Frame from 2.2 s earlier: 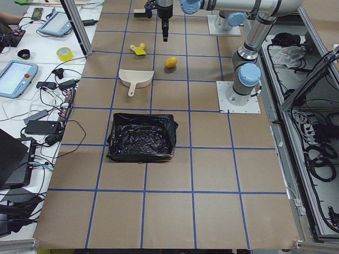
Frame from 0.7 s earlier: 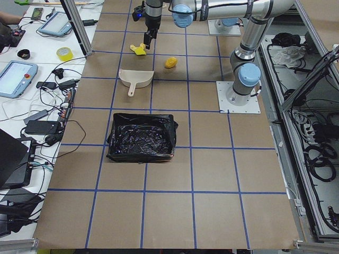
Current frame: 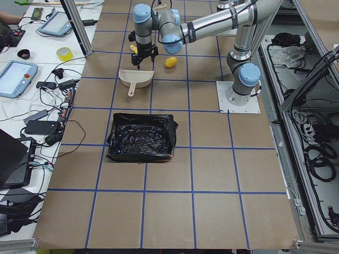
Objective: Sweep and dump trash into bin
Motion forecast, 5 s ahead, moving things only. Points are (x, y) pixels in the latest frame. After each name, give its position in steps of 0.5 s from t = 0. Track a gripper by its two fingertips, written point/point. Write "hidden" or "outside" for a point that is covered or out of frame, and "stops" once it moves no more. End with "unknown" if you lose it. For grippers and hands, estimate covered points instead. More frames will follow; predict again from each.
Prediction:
hand brush with black bristles: (145, 12) (145, 12) (145, 12) (145, 12) (144, 12) (144, 15) (145, 27) (146, 38) (147, 48) hidden hidden
yellow sponge: (140, 51) hidden hidden hidden hidden (140, 51) hidden hidden hidden (138, 72) (138, 71)
robot's left gripper: (140, 69)/(153, 62) (128, 75)/(143, 74) (125, 84)/(139, 83) (126, 88)/(140, 87) (127, 90)/(141, 88) (132, 90)/(139, 90) (135, 90)/(136, 90) (135, 90)/(136, 90) (135, 90)/(136, 90) (135, 88)/(137, 88) (135, 87)/(137, 87)
robot's right gripper: (160, 5)/outside (161, 9)/(159, 3) (164, 12)/(162, 7) (163, 11)/(163, 9) (162, 9)/(162, 7) (164, 13)/(163, 11) (167, 27)/(167, 24) (169, 41)/(169, 38) (167, 52)/(167, 50) (165, 63)/(165, 61) (170, 64)/(169, 62)

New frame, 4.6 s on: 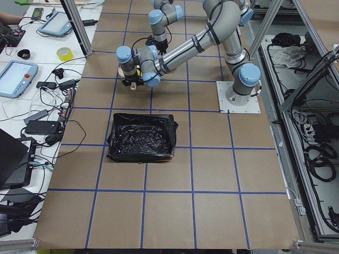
beige dustpan: (135, 75) (135, 75) (135, 75) (135, 75) (135, 75) (136, 75) (142, 76) (151, 77) (156, 77) (161, 78) (164, 78)
hand brush with black bristles: hidden hidden (135, 42) hidden hidden hidden hidden (167, 35) hidden hidden hidden
yellow sponge: (138, 72) (138, 71) (138, 71) (139, 71) (139, 71) (139, 72) (146, 73) (155, 75) (161, 76) (166, 76) (169, 77)
robot's left gripper: (135, 87)/(137, 87) (135, 87)/(137, 87) (136, 87)/(137, 87) (136, 87)/(138, 87) (136, 88)/(138, 87) (137, 88)/(138, 87) (137, 88)/(139, 88) (149, 91)/(150, 91) (162, 90)/(163, 90) (164, 90)/(165, 90) (164, 90)/(166, 90)
robot's right gripper: (166, 65)/(166, 63) (169, 60)/(169, 57) (158, 42)/(157, 39) (152, 46)/(151, 43) (155, 53)/(155, 50) (160, 59)/(160, 57) (162, 48)/(162, 46) (180, 36)/(180, 34) (196, 44)/(197, 42) (202, 57)/(203, 55) (196, 65)/(197, 62)

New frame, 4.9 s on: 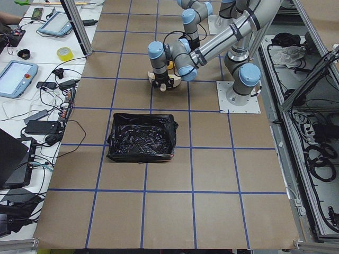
beige dustpan: (164, 78) (164, 78) (163, 78) (163, 78) (162, 78) (160, 78) (157, 81) (152, 98) (147, 115) (143, 131) (145, 133)
hand brush with black bristles: hidden hidden hidden (173, 69) hidden hidden (146, 24) (145, 20) (144, 15) (144, 12) (144, 11)
yellow sponge: (169, 77) hidden hidden hidden (168, 76) hidden hidden hidden hidden (148, 129) hidden
orange-yellow potato-shaped lump: (170, 64) (170, 68) (170, 72) (170, 75) (170, 75) (169, 76) (167, 79) (162, 90) (158, 101) (154, 112) hidden
robot's left gripper: (164, 90)/(166, 90) (164, 90)/(166, 90) (164, 90)/(165, 90) (163, 90)/(164, 90) (162, 90)/(164, 90) (163, 89)/(164, 89) (161, 90)/(162, 90) (155, 94)/(156, 94) (159, 117)/(160, 116) (163, 141)/(165, 139) (165, 153)/(166, 152)
robot's right gripper: (198, 63)/(199, 60) (192, 71)/(192, 69) (192, 76)/(192, 73) (194, 68)/(194, 65) (193, 61)/(193, 58) (178, 43)/(178, 40) (165, 24)/(165, 22) (161, 15)/(161, 13) (161, 13)/(161, 10) stops

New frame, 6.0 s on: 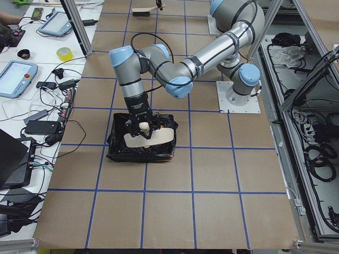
beige dustpan: (148, 137) (139, 126) (136, 105) (134, 83) (133, 70) (135, 72) (136, 75) (137, 77) (138, 80) stops
robot's left gripper: (150, 143)/(152, 142) (138, 130)/(140, 130) (133, 110)/(135, 110) (132, 92)/(134, 92) (134, 83)/(136, 83) (137, 84)/(138, 84) (135, 87)/(136, 87) (135, 91)/(136, 91) (134, 92)/(136, 92) (128, 88)/(139, 88) (128, 79)/(143, 78)
robot's right gripper: (162, 11)/(162, 9) (161, 12)/(162, 7) (160, 6)/outside outside outside outside outside stops

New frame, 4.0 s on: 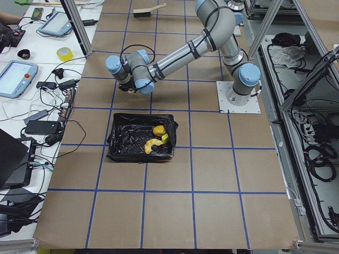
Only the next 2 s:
robot's left gripper: (134, 92)/(136, 92) (128, 88)/(139, 87) (129, 77)/(144, 76) (139, 55)/(155, 49) (150, 39)/(160, 29)

